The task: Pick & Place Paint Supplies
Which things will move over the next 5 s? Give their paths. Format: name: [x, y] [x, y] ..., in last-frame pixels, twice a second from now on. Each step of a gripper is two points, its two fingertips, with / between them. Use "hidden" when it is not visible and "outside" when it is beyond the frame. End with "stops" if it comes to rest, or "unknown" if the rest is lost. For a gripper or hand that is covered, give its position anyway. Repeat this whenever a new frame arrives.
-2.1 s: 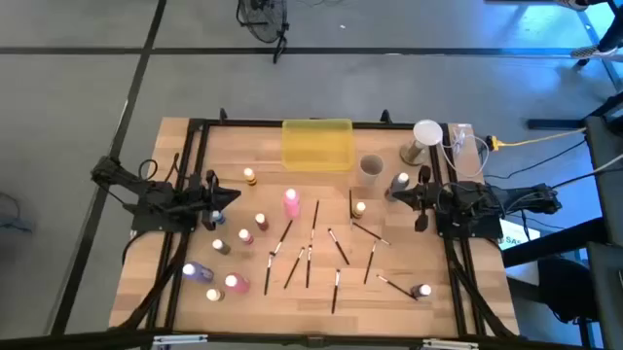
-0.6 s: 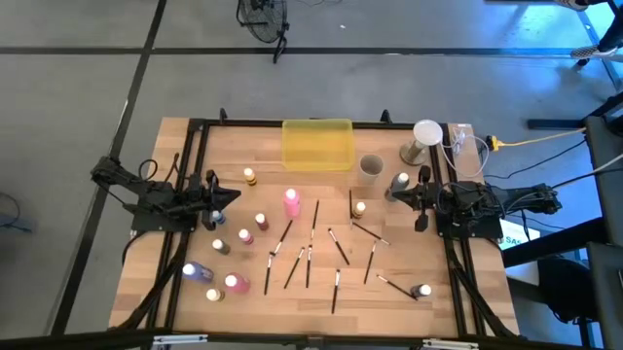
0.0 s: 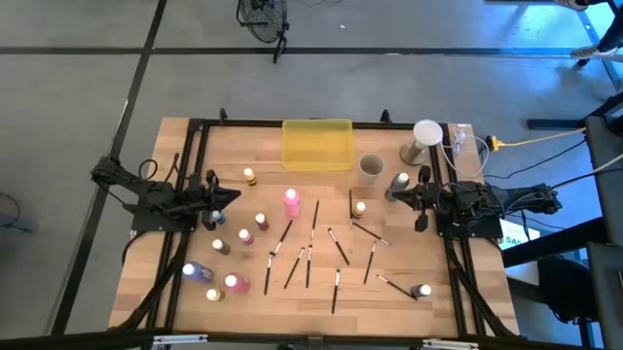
robot's left gripper: [242, 194]/[242, 194] [242, 194]/[242, 194] [242, 193]/[242, 193] [241, 189]/[241, 189] [238, 178]/[240, 186] [235, 173]/[239, 186] [235, 175]/[238, 188] [241, 172]/[245, 186] [266, 184]/[268, 199] [281, 180]/[284, 193] [293, 185]/[295, 197]
robot's right gripper: [392, 194]/[392, 194] [392, 194]/[392, 194] [393, 193]/[393, 193] [394, 191]/[394, 190] [394, 198]/[394, 198] [397, 181]/[400, 173] [396, 184]/[401, 170] [398, 187]/[401, 172] [404, 175]/[409, 161] stops

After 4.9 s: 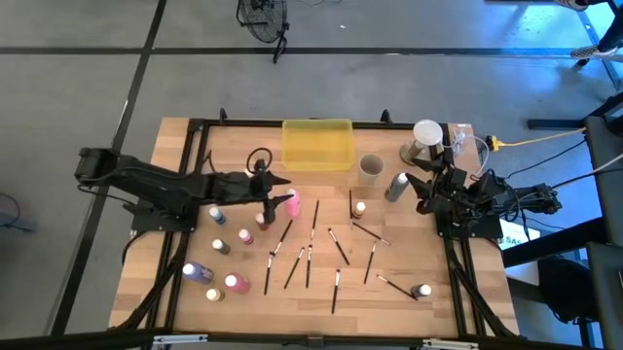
light pink paint bottle: [291, 203] [292, 204] [292, 203] [292, 203] [292, 203] [291, 201] [291, 199] [291, 195] [291, 190] [294, 157] [301, 134]
robot's left gripper: [292, 183]/[295, 196] [293, 185]/[296, 198] [293, 183]/[295, 196] [291, 183]/[295, 199] [293, 185]/[296, 201] [292, 182]/[296, 197] [293, 186]/[295, 194] [292, 185]/[294, 192] [295, 179]/[297, 187] [297, 139]/[300, 147] [302, 114]/[305, 119]

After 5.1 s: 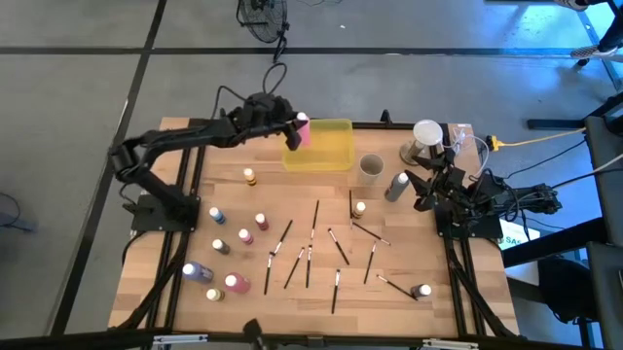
robot's left gripper: [304, 114]/[308, 120] [294, 104]/[298, 109] [294, 109]/[298, 114] [295, 114]/[299, 118] [295, 114]/[300, 120] [296, 115]/[302, 122] [291, 111]/[297, 119] [280, 142]/[285, 150] [289, 197]/[290, 206] [282, 235]/[283, 243] [296, 259]/[295, 267]

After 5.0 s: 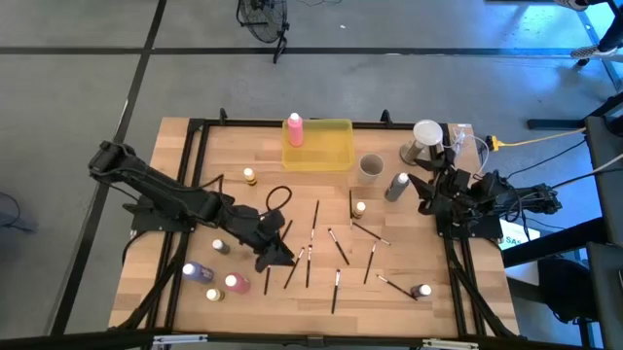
robot's left gripper: [296, 259]/[295, 267] [299, 256]/[300, 265] [271, 250]/[277, 259] [271, 254]/[277, 263] [274, 246]/[281, 255] [273, 252]/[280, 258] [276, 253]/[282, 259] [275, 248]/[281, 255] [269, 246]/[274, 253] [273, 250]/[279, 256] [275, 253]/[280, 260]
robot's right gripper: [408, 174]/[413, 160] [396, 196]/[396, 182] [404, 228]/[396, 215] stops

